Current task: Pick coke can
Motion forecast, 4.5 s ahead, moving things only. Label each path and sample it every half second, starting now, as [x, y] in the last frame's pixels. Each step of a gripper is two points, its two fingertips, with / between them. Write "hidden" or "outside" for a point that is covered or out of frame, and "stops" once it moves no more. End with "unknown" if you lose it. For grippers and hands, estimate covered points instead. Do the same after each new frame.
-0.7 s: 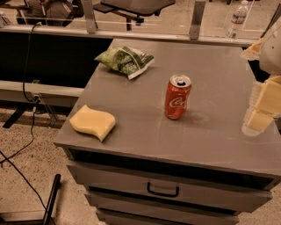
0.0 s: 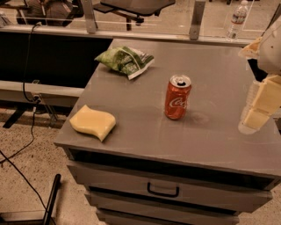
red coke can: [177, 97] [177, 97] [177, 97] [177, 97] [177, 98] [177, 99] [176, 96] [176, 92] [170, 85] [163, 80]
robot gripper: [245, 130]/[239, 54] [223, 122]/[221, 52] [207, 118]/[206, 53] [194, 115]/[195, 55] [186, 109]/[187, 63] [180, 101]/[181, 74] [178, 95]/[178, 74] [177, 91]/[178, 69] [171, 85]/[171, 62] [164, 80]/[164, 56]

